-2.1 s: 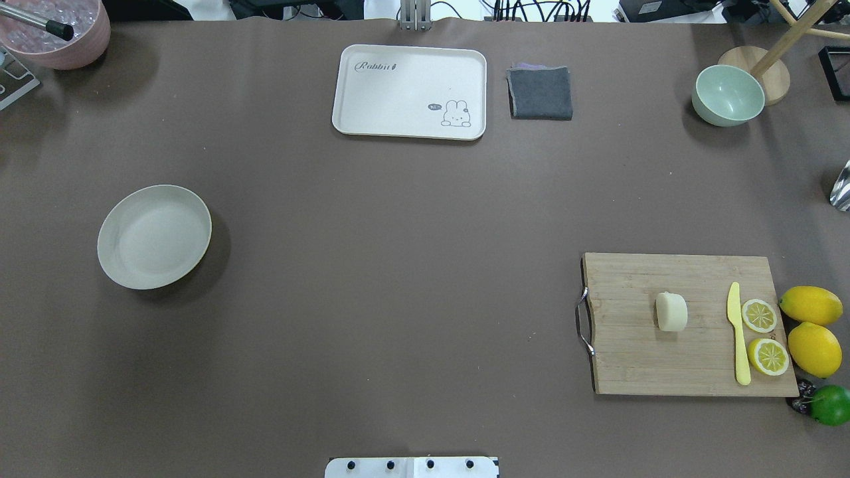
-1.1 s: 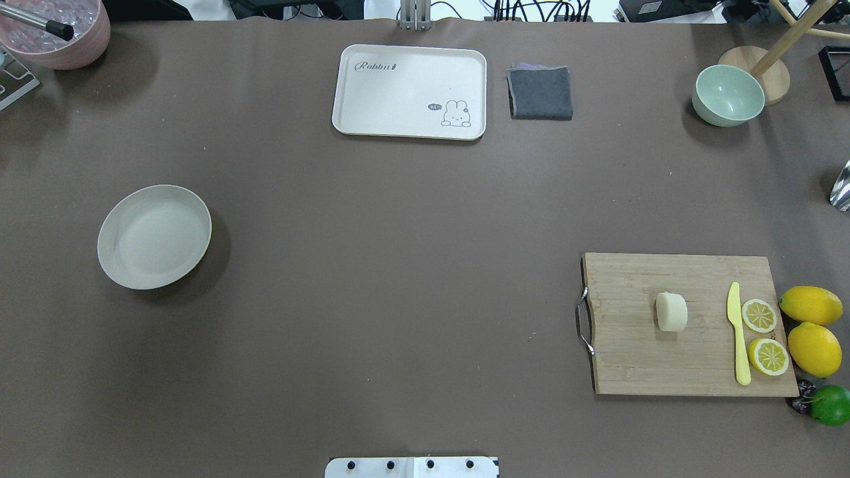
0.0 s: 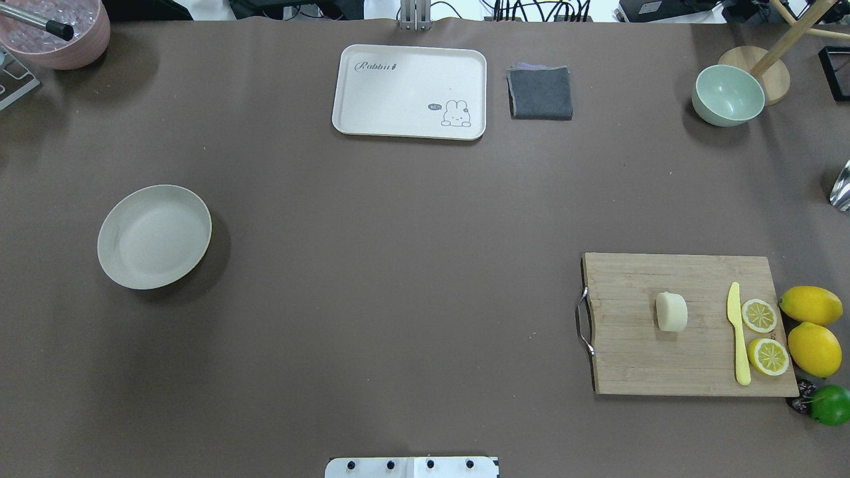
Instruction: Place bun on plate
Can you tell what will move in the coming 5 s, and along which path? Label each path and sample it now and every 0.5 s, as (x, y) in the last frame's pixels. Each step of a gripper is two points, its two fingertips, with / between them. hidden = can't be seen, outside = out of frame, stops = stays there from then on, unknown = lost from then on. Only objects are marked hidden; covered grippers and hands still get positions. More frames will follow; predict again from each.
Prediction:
robot's left gripper: outside outside outside outside outside outside outside (16, 188)/(64, 189) (80, 210)/(123, 213) (81, 219)/(124, 222) (85, 228)/(125, 231)

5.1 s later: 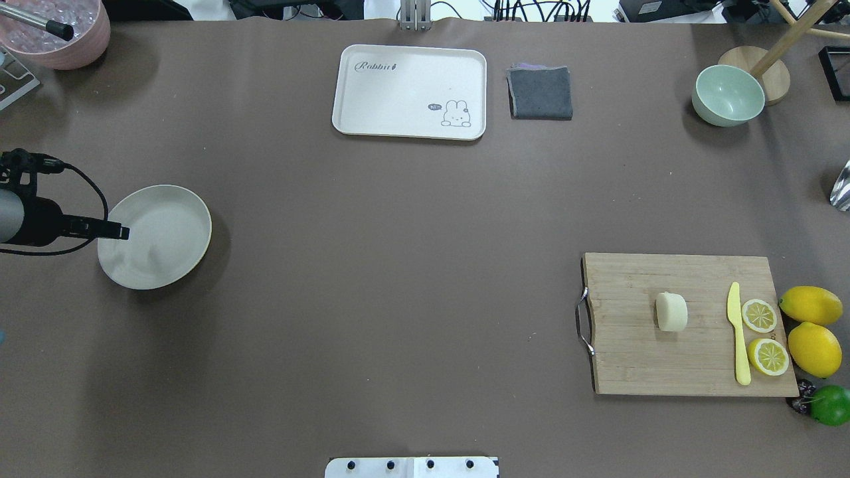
round cream plate: (154, 236) (157, 239) (164, 246) (183, 238) (243, 201) (323, 230) (402, 259) (425, 268) stops
robot's left gripper: (86, 230)/(127, 233) (100, 236)/(130, 240) (119, 240)/(122, 240) (124, 234)/(126, 234) (199, 194)/(201, 194) (333, 246)/(335, 246) (369, 272)/(371, 271) (348, 254)/(376, 248) (303, 209)/(350, 198) (283, 187)/(331, 179) (279, 184)/(327, 176)
robot's right gripper: outside outside outside outside outside outside (790, 128)/(839, 130) (711, 151)/(763, 154) (650, 204)/(703, 206) (656, 265)/(707, 268) (642, 299)/(693, 304)

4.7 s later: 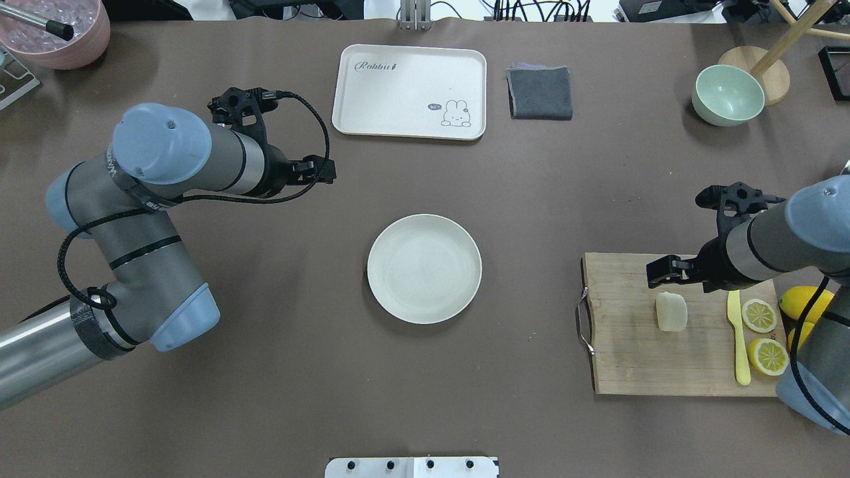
small white bun: (672, 312) (670, 312) (666, 311) (613, 288) (512, 272) (442, 261) (432, 267) (426, 271) (421, 275) stops
robot's left gripper: (282, 185)/(329, 177) (278, 184)/(326, 176) (274, 178)/(322, 171) (258, 171)/(306, 165) (233, 166)/(281, 162) (218, 163)/(267, 158) (216, 162)/(264, 157) (213, 159)/(261, 153) (211, 157)/(259, 151) (211, 157)/(259, 151) (202, 141)/(251, 137)
robot's right gripper: (652, 280)/(703, 283) (642, 304)/(691, 309) (653, 310)/(671, 312) (616, 285)/(624, 286) (501, 272)/(507, 272) (438, 258)/(444, 258) (429, 265)/(436, 265) (414, 276)/(446, 276) (408, 255)/(459, 257) (421, 235)/(472, 239) (476, 213)/(532, 218)

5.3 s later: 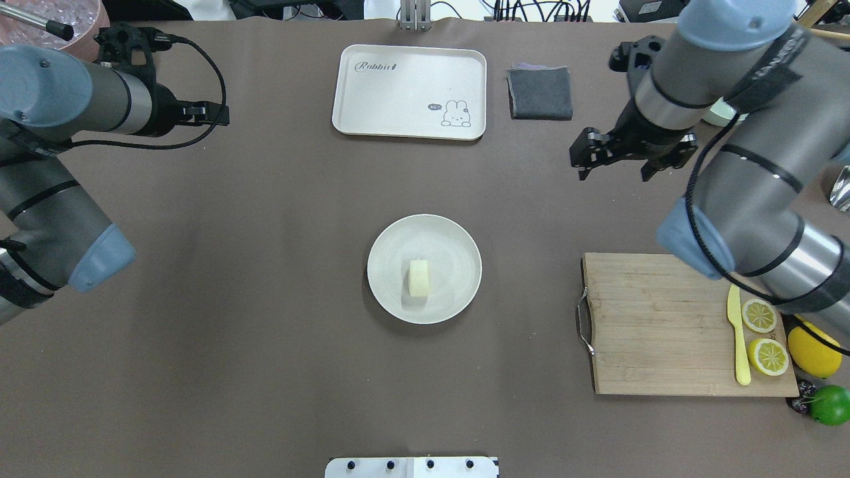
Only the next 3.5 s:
robot's left gripper: (173, 119)/(224, 119) (99, 104)/(151, 109) outside outside outside outside outside outside
robot's right gripper: (579, 177)/(636, 178) (741, 142)/(800, 136) outside outside outside outside outside outside

